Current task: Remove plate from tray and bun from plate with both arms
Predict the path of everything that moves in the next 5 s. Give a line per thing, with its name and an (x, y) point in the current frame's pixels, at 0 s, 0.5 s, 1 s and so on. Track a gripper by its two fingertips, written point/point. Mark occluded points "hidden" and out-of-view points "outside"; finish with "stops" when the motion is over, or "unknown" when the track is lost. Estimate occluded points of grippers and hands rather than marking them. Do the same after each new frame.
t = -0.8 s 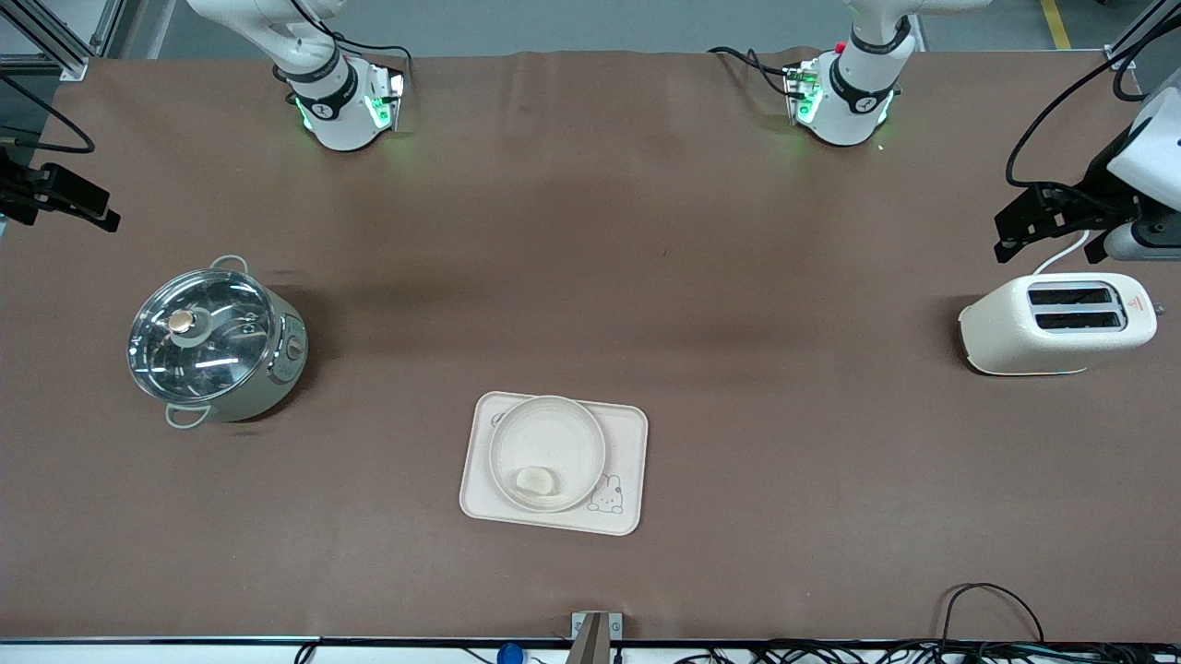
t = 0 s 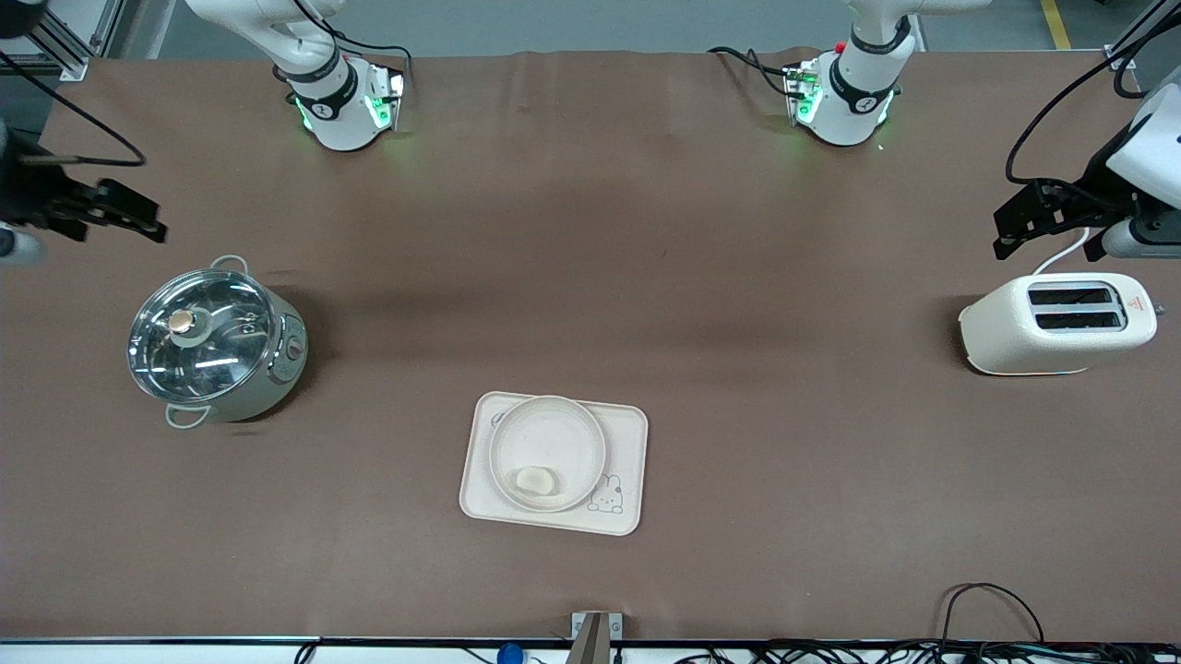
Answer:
round cream plate: (546, 452) (546, 452) (546, 452) (546, 452) (547, 452) (548, 453) (550, 453) (557, 439) (571, 369) (573, 315) (581, 313)
small white bun: (535, 481) (535, 481) (535, 481) (535, 481) (535, 482) (537, 482) (539, 483) (546, 470) (563, 400) (566, 342) (575, 339)
robot's right gripper: (94, 237)/(166, 238) (282, 325)/(339, 316) (410, 387)/(453, 386) (454, 421)/(494, 427) (482, 434)/(505, 437) (485, 439)/(504, 442) (494, 441)/(498, 442) (501, 440)/(503, 440) (521, 352)/(523, 352) (521, 309)/(523, 309) (521, 311)/(535, 310)

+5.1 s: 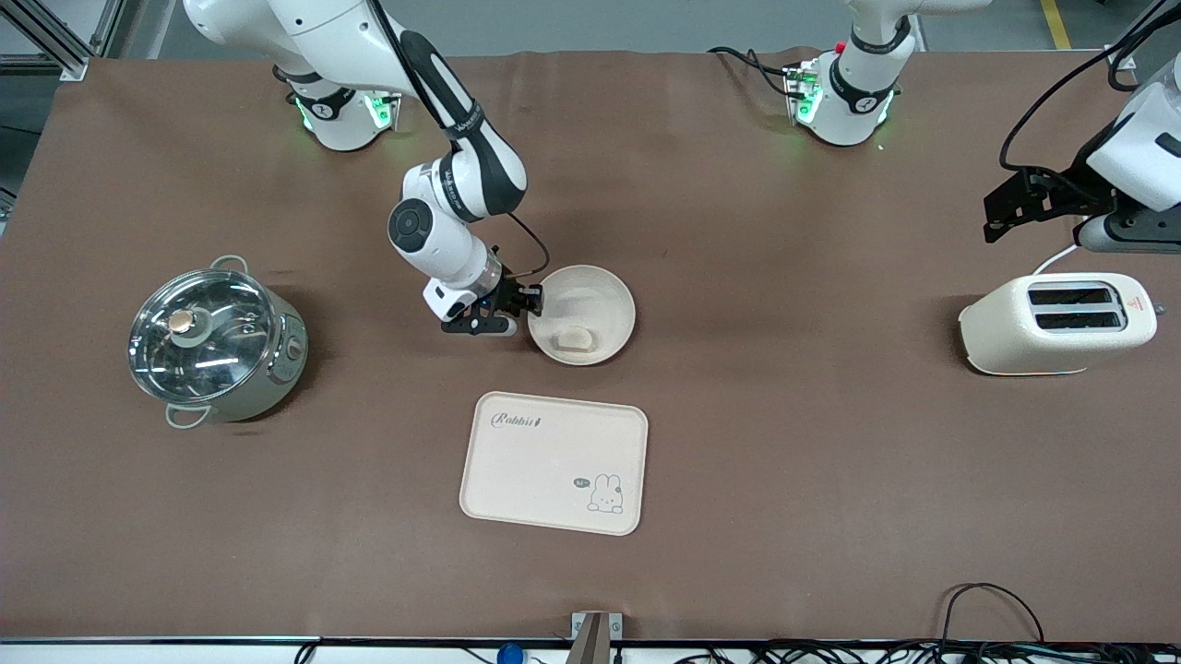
small white bun: (576, 339) (576, 339) (576, 339) hidden hidden hidden hidden hidden hidden hidden (803, 408)
robot's left gripper: (989, 237)/(1072, 239) (927, 231)/(1006, 235) (694, 301)/(758, 296) (570, 339)/(621, 329) (553, 340)/(599, 329) (572, 341)/(588, 337) (589, 342)/(593, 341) (746, 384)/(751, 384) (808, 403)/(821, 404) (796, 409)/(846, 416) (852, 393)/(920, 397)
robot's right gripper: (517, 312)/(537, 312) (487, 326)/(528, 328) (398, 326)/(436, 333) (228, 290)/(278, 293) (74, 222)/(144, 227) (50, 217)/(127, 221) (55, 229)/(131, 234) stops

